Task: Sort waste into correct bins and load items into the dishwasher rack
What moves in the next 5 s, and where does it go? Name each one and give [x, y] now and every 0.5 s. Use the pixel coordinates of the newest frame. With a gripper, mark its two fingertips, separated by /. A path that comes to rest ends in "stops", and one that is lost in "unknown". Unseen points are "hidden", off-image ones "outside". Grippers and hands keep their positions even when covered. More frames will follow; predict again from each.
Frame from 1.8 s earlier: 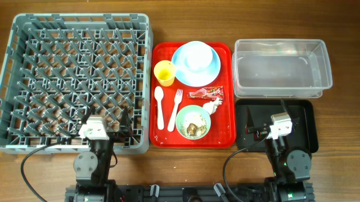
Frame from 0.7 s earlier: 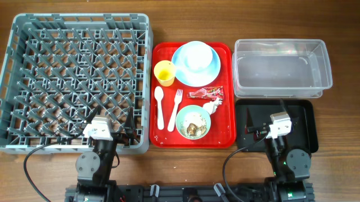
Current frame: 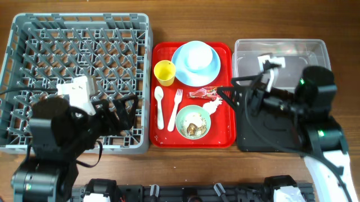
yellow cup: [165, 73] [165, 73] [166, 74] [203, 89] [178, 90] [156, 92] [148, 94] [124, 105] [124, 120] [126, 129] [126, 130]
robot's left gripper: [107, 101]/[136, 98] [111, 108]/[139, 103] [111, 109]/[139, 104] [124, 96]/[146, 92] [153, 93]/[151, 99] [148, 94]/[146, 111] [147, 94]/[147, 106] [124, 109]/[135, 105] [110, 130]/[126, 122] [106, 114]/[135, 101] [92, 120]/[123, 115]
robot's right gripper: [218, 91]/[231, 81] [159, 65]/[175, 63] [176, 71]/[177, 71] [214, 83]/[214, 83] [177, 77]/[177, 77] [162, 83]/[162, 83] [151, 87]/[151, 86] [201, 101]/[217, 92] [209, 109]/[227, 102] [211, 109]/[234, 105] [171, 131]/[181, 128]

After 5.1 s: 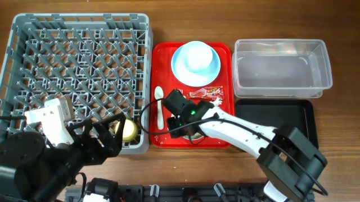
green bowl: [193, 123] [212, 119] [231, 116] [247, 111] [261, 105] [251, 113] [226, 126] [213, 128] stops
rice and food scraps: [194, 126] [217, 127] [240, 128] [255, 128] [257, 128] stops
robot's left gripper: [92, 121]/[123, 116] [94, 119]/[125, 111] [105, 110]/[136, 98] stops
robot's right gripper: [174, 130]/[178, 129] [211, 115]/[211, 116] [241, 112]/[241, 112] [256, 106]/[256, 106] [265, 106]/[265, 106] [263, 106]/[263, 106] [200, 134]/[200, 134] [193, 127]/[201, 125] [215, 124]/[243, 116] [215, 124]/[242, 116] [191, 119]/[214, 112]

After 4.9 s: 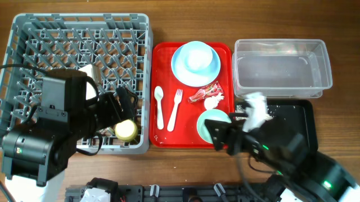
crumpled white napkin: [213, 102] [213, 102] [214, 102] [214, 102] [215, 103] [215, 103] [216, 104] [219, 105] [222, 107] stops
robot's right gripper: [205, 121]/[228, 115] [195, 89]/[204, 90] [198, 100]/[199, 100] [193, 95]/[210, 97] [201, 90]/[201, 90] [197, 95]/[204, 96] [191, 86]/[206, 87] [192, 95]/[206, 99] [197, 96]/[210, 98] [189, 92]/[204, 83] [191, 95]/[197, 92]

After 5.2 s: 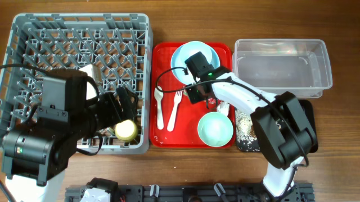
red wrapper: [202, 97] [202, 97] [213, 64] [239, 59] [257, 67] stops
crumpled white napkin: [223, 108] [223, 108] [223, 107] [223, 107] [224, 107] [232, 87] [247, 64] [253, 80] [254, 84] stops
robot's right gripper: [195, 95]/[196, 95] [198, 98]/[211, 86] [205, 83]/[206, 83] [252, 65]/[269, 67] [210, 100]/[226, 103] [223, 75]/[223, 75] [255, 52]/[277, 55] [236, 107]/[260, 113] [241, 126]/[273, 107] [236, 113]/[265, 99] [236, 113]/[265, 99]

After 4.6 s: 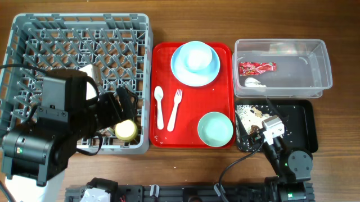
light blue bowl: [196, 56] [196, 56] [196, 56] [196, 57] [195, 57] [162, 61] [116, 67] [111, 68] [114, 69] [125, 74] [130, 82]
robot's left gripper: [105, 110]/[136, 98] [106, 110]/[136, 98] [149, 78]/[178, 72] [178, 46]/[199, 44] [178, 60]/[185, 59] [154, 55]/[154, 55] [102, 68]/[102, 68] [100, 70]/[100, 70] [103, 70]/[103, 70] [119, 81]/[127, 84] [147, 94]/[175, 92]

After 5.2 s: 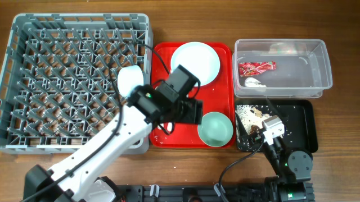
green bowl: [215, 129] [193, 121] [153, 103] [92, 68] [97, 70] [78, 66] [69, 65] [69, 66] [68, 66] [72, 67] [84, 72]
robot's left gripper: [180, 113]/[201, 115] [197, 135]/[199, 135] [125, 105]/[125, 105] [77, 79]/[78, 79] [84, 76]/[86, 76] [81, 87]/[86, 87] [47, 77]/[70, 57] [47, 82]/[56, 70] [54, 82]/[58, 78] [47, 71]/[47, 71] [72, 85]/[72, 85]

